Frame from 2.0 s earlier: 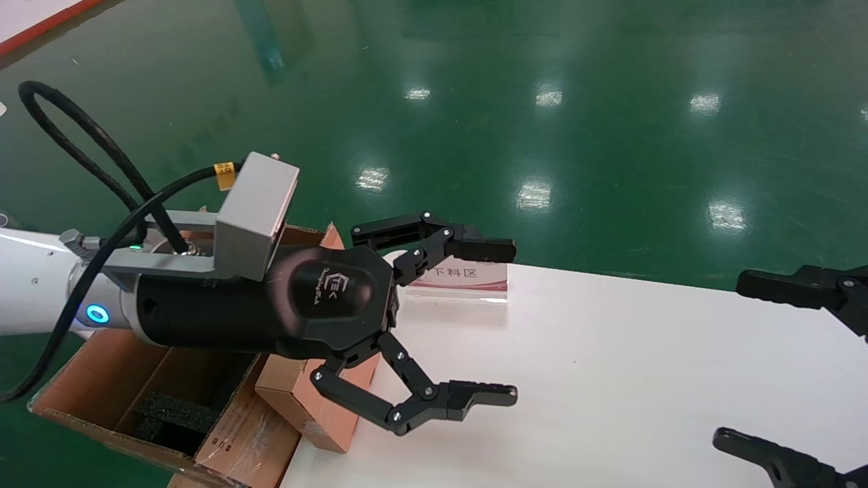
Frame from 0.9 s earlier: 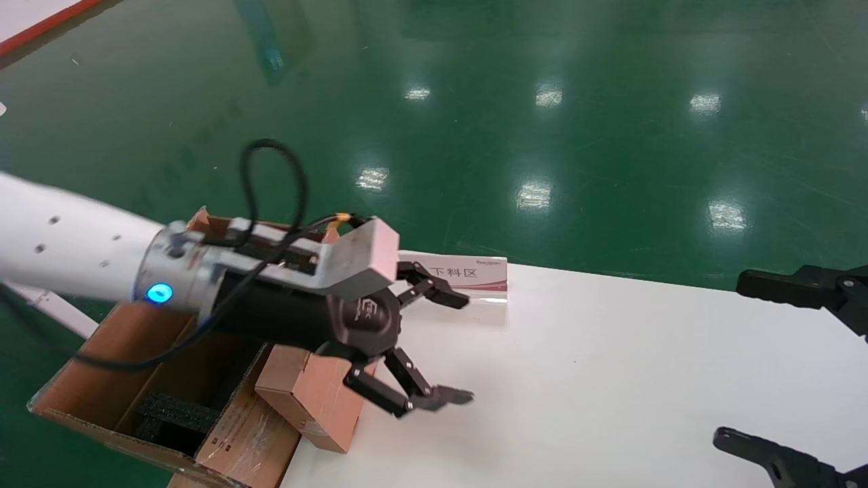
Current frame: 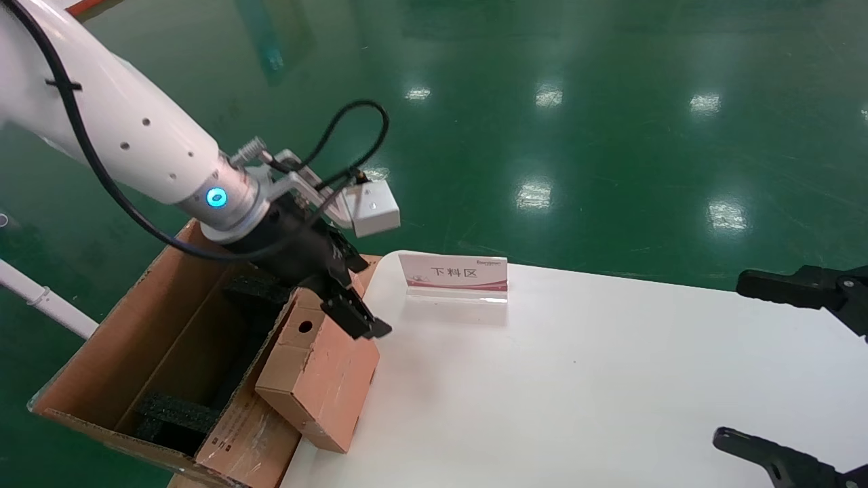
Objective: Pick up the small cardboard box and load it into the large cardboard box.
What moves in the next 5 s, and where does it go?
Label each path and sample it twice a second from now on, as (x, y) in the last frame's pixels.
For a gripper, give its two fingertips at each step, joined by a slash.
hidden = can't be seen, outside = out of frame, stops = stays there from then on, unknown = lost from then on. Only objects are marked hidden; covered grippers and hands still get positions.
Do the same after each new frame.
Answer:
small cardboard box: (323, 365) (323, 365) (323, 365) (322, 365) (321, 365) (321, 365) (321, 365) (323, 363) (325, 361) (325, 361) (338, 260)
robot's left gripper: (394, 335)/(384, 280) (364, 321)/(346, 270) (338, 337)/(316, 289) (327, 354)/(303, 308) (329, 367)/(306, 322) (338, 373)/(315, 329) (337, 372)/(314, 328) (336, 370)/(315, 331) (333, 365)/(320, 340) (333, 356)/(328, 347) (352, 272)/(348, 267)
robot's right gripper: (830, 461)/(842, 311) (830, 461)/(842, 311) (830, 461)/(842, 311) (830, 461)/(842, 311) (830, 461)/(842, 311) (830, 461)/(842, 311) (830, 461)/(842, 311) (825, 454)/(837, 313) (806, 423)/(817, 328) (796, 395)/(802, 346) (800, 408)/(808, 337)

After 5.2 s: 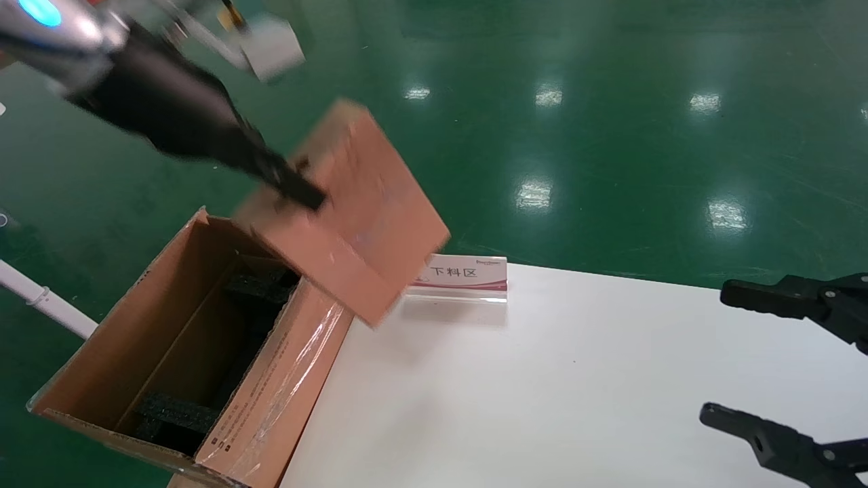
small cardboard box: (345, 210) (219, 173) (148, 234) (142, 279) (148, 308) (156, 312) (157, 311) (157, 308) (160, 309) (163, 317) (163, 322)
robot's left gripper: (337, 212)/(334, 208) (234, 152)/(231, 149) (163, 219)/(160, 216) (153, 272)/(150, 269) (156, 289)/(152, 287) (158, 297)/(155, 295) (157, 296)/(154, 295) (154, 294)/(151, 292) (155, 296)/(152, 294) (160, 304)/(157, 302) (161, 311)/(158, 310)
robot's right gripper: (805, 421)/(815, 329) (822, 450)/(834, 315) (830, 460)/(842, 311) stops

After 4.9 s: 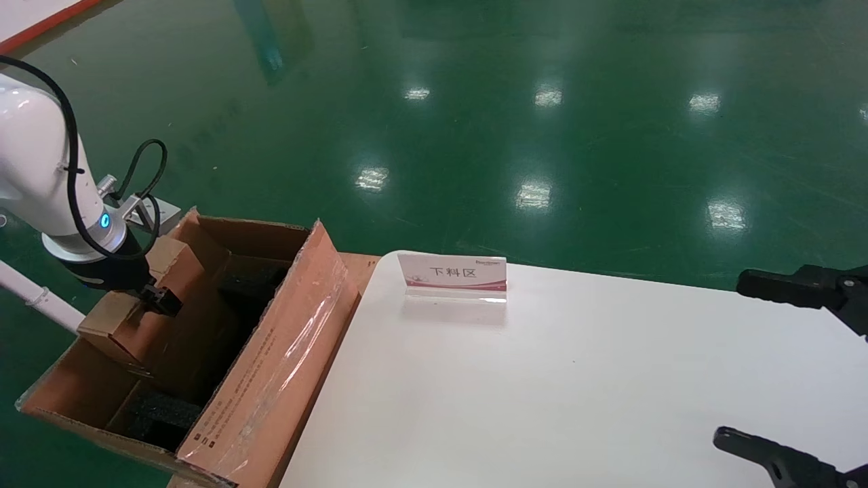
small cardboard box: (163, 321) (163, 324) (165, 325) (224, 380) stops
robot's left gripper: (161, 310)/(158, 309) (160, 314)/(157, 312) (164, 316)/(151, 310) (173, 318)/(141, 303) (215, 298)/(174, 275) (287, 274)/(249, 247) (339, 289)/(307, 256) (428, 335)/(405, 289) (502, 380)/(489, 313) (538, 409)/(538, 309) (515, 412)/(521, 280)

